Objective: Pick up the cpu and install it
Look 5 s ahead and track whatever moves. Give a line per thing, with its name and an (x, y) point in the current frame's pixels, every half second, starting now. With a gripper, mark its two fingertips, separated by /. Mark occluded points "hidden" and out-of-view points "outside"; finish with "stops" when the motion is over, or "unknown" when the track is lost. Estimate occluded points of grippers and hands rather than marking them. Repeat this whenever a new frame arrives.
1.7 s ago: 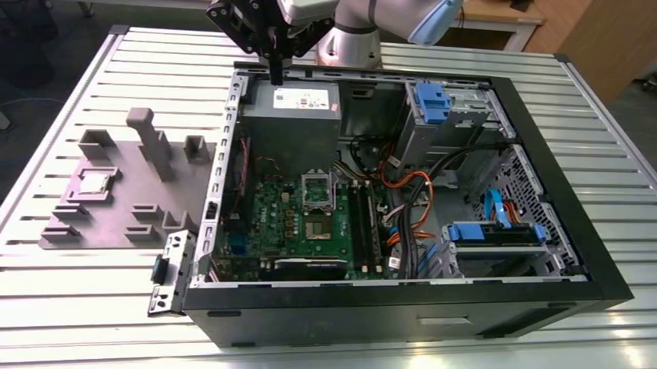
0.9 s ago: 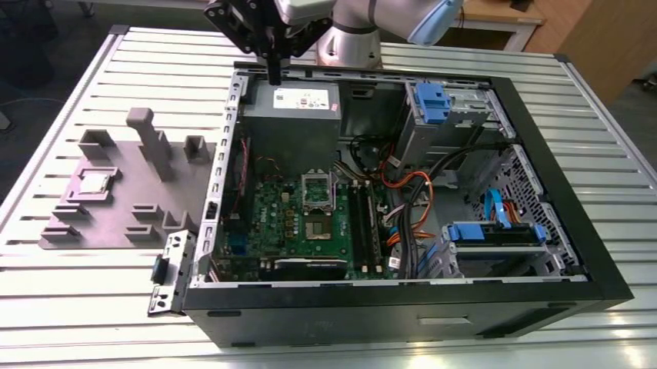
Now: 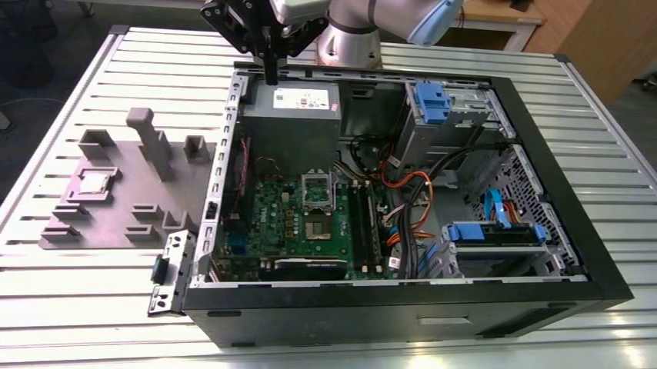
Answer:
gripper: (275, 85)/(275, 85) (275, 85)/(274, 85) (274, 85)/(273, 85) (272, 85)/(272, 85) (270, 85)/(269, 85) (268, 84)/(267, 84) (265, 84)/(265, 84) (264, 84)/(263, 84) stops

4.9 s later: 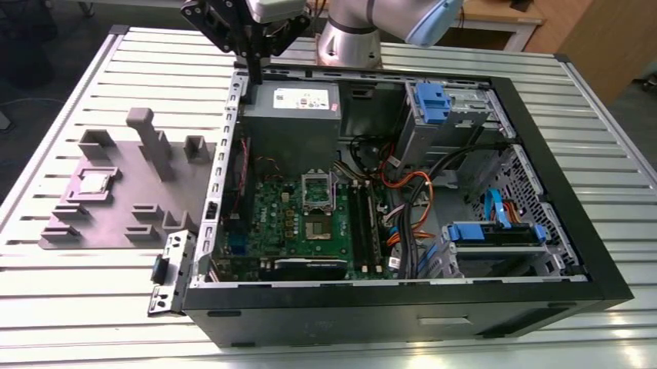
gripper: (261, 84)/(260, 84) (256, 84)/(256, 84) (254, 84)/(254, 84) (253, 84)/(252, 84) (252, 85)/(252, 85) (251, 85)/(251, 85) stops

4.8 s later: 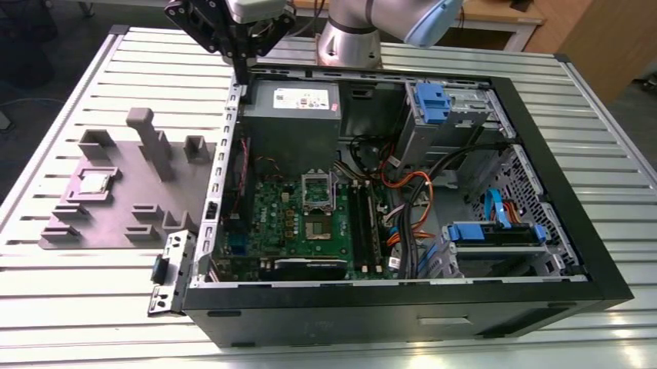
gripper: (247, 85)/(247, 85) (240, 87)/(239, 87) (239, 87)/(239, 87) (238, 87)/(238, 87) (238, 87)/(237, 87) (236, 87)/(236, 87) (235, 88)/(235, 88) (234, 88)/(233, 88) (231, 88)/(231, 88) stops

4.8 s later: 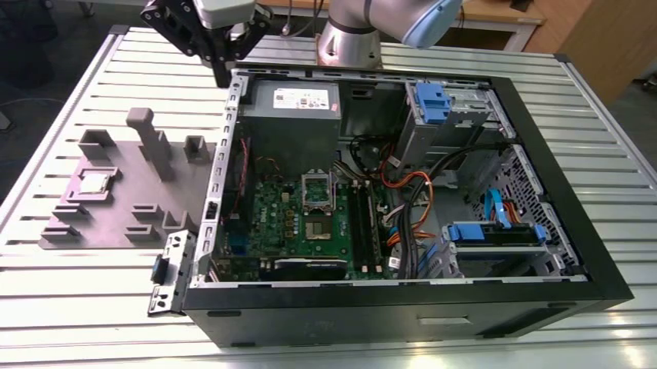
gripper: (228, 88)/(228, 88) (227, 88)/(227, 88) (227, 88)/(227, 88) (224, 88)/(224, 88) (223, 88)/(222, 88) (221, 89)/(220, 89) (218, 89)/(218, 89) (216, 89)/(215, 89) (214, 89)/(213, 89) stops

